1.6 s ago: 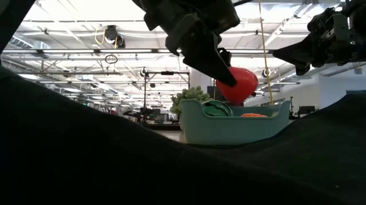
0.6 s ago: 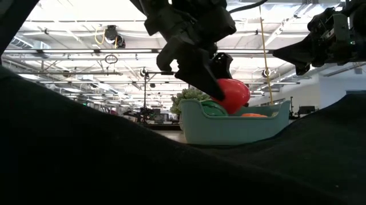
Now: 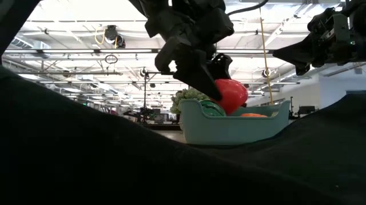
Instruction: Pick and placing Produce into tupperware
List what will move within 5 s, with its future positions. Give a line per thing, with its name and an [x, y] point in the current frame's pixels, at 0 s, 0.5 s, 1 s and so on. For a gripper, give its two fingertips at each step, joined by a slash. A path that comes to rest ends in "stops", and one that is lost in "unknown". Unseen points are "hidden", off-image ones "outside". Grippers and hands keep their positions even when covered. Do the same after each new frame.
red toy fruit: [228, 96] [229, 101] [229, 106] [230, 111] [234, 114] [238, 118] [242, 120] [244, 121] stops
teal plastic container: [234, 123] [233, 121] [232, 119] [231, 118] [234, 119] [237, 121] [239, 121] stops
green toy watermelon: [206, 119] [206, 117] [205, 115] [206, 114] [214, 115] [221, 116] [227, 116] [231, 116] stops
orange toy produce: [252, 125] hidden hidden hidden hidden hidden [274, 118] stops
robot's left gripper: [235, 97]/[219, 98] [233, 99]/[216, 99] [235, 96]/[220, 97] [237, 116]/[220, 123] [240, 118]/[221, 130] [244, 113]/[220, 130] [252, 100]/[227, 119] [256, 81]/[231, 99] [246, 80]/[239, 86] [227, 50]/[226, 50] outside

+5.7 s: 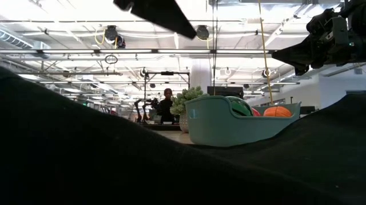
green toy watermelon: [233, 116] [233, 116] [233, 116] [233, 116] [233, 116] [233, 117] [232, 117] [232, 117] [231, 117] [227, 117] [219, 116]
orange toy produce: [277, 118] [277, 118] [277, 118] [277, 118] [277, 118] [278, 118] [280, 118] [280, 118] [280, 117] [275, 117] [269, 115]
robot's left gripper: [194, 32]/[194, 32] [162, 54]/[162, 54] [166, 76]/[166, 76] [174, 89]/[174, 89] [184, 108]/[184, 108] [191, 112]/[191, 112] [195, 115]/[195, 115] [196, 117]/[196, 117] [196, 117]/[196, 117] [195, 118]/[195, 118] [192, 119]/[192, 119]
robot's right gripper: [273, 56]/[273, 56] [274, 60]/[274, 60] [273, 75]/[273, 75] [282, 93]/[282, 93] [285, 102]/[285, 102] [282, 109]/[282, 109] [284, 111]/[284, 111] [289, 109]/[289, 109] [287, 111]/[287, 111] [278, 115]/[278, 115] [272, 110]/[272, 110]

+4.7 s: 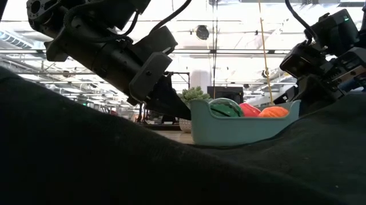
red toy fruit: [245, 119] [239, 115] [229, 114] [221, 118] [218, 118] [215, 116] [216, 116] stops
teal plastic container: [245, 123] [238, 120] [228, 118] [216, 122] [214, 122] [210, 120] [210, 119] [209, 117] [208, 119] [207, 121] [207, 122]
green toy watermelon: [224, 117] [216, 115] [204, 113] [196, 117] [194, 117] [187, 116] [192, 114] [198, 113] [195, 115] [194, 117] [195, 119]
orange toy produce: [273, 118] [266, 114] [255, 113] [242, 118] [240, 117] [235, 115] stops
robot's left gripper: [193, 119]/[193, 119] [189, 117]/[189, 117] [184, 110]/[184, 110] [174, 114]/[174, 114] [173, 114]/[173, 114] [172, 115]/[172, 115] [171, 102]/[171, 102] [169, 105]/[169, 105] [165, 113]/[165, 113] [161, 118]/[161, 118] [160, 119]/[161, 120]
robot's right gripper: [276, 115]/[276, 115] [270, 109]/[270, 109] [262, 107]/[262, 107] [249, 112]/[249, 112] [248, 112]/[248, 112] [244, 108]/[244, 108] [241, 114]/[241, 114] [242, 113]/[242, 113] [244, 112]/[244, 112] [244, 114]/[244, 114] [248, 117]/[247, 118]

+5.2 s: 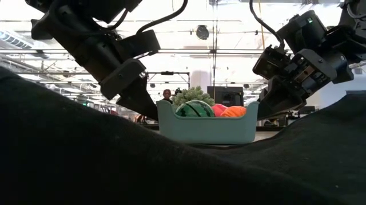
robot's left gripper: [160, 120]/[160, 121] [148, 127]/[149, 132] [149, 124]/[151, 129] [156, 122]/[158, 126] [160, 120]/[162, 124] [161, 121]/[163, 125] [156, 126]/[158, 129] [140, 128]/[140, 134] [134, 83]/[134, 84] [145, 36]/[145, 36] outside
robot's right gripper: [249, 118]/[248, 119] [258, 129]/[255, 132] [248, 122]/[246, 125] [252, 118]/[250, 122] [255, 116]/[252, 119] [256, 117]/[253, 120] [258, 121]/[255, 125] [262, 128]/[259, 131] [257, 101]/[256, 102] [243, 57]/[243, 57] [248, 32]/[248, 32]

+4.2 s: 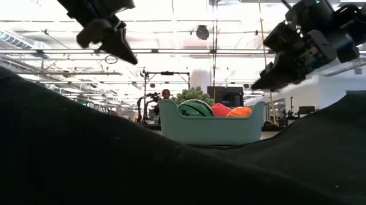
robot's left gripper: [137, 66]/[137, 66] [138, 14]/[138, 14] outside [99, 23]/[99, 23] [96, 42]/[96, 42] [86, 29]/[86, 29] [91, 43]/[91, 43] [85, 47]/[85, 47] [81, 46]/[81, 46] [79, 46]/[79, 46] [82, 50]/[82, 50]
robot's right gripper: [253, 89]/[252, 89] [244, 43]/[244, 43] [251, 29]/[251, 29] [261, 34]/[261, 34] [264, 36]/[264, 36] [275, 31]/[275, 31] [271, 49]/[271, 49] [279, 38]/[279, 38] [284, 30]/[284, 30] [287, 31]/[287, 31] [288, 35]/[288, 35]

